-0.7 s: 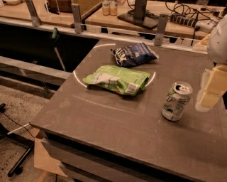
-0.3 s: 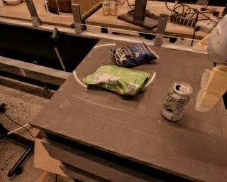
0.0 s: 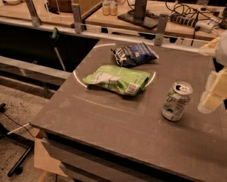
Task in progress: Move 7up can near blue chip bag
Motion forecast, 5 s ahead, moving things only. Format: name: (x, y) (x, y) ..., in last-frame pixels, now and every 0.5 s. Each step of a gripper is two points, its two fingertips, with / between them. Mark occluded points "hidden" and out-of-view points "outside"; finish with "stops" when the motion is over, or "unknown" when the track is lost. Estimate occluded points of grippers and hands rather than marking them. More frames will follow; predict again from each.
7up can: (177, 101) (177, 101) (177, 101) (177, 101) (177, 101) (167, 95) (161, 91) (164, 85) (174, 71) (186, 53) (184, 46)
robot gripper: (203, 111)/(200, 51) (200, 116)/(207, 70) (198, 115)/(206, 77) (194, 113)/(199, 78) (181, 118)/(188, 77) (155, 102)/(166, 72) (146, 93)/(157, 70) (151, 85)/(159, 68) (163, 69)/(169, 56) (174, 49)/(180, 39) (174, 40)/(180, 33)

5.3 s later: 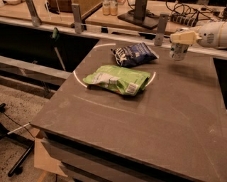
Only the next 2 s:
7up can: (180, 44) (170, 44) (164, 48) (160, 54) (155, 60)
robot gripper: (171, 37)/(178, 31) (162, 37)/(168, 32) (154, 43)/(161, 35) (146, 51)/(154, 41) (139, 60)/(148, 47)

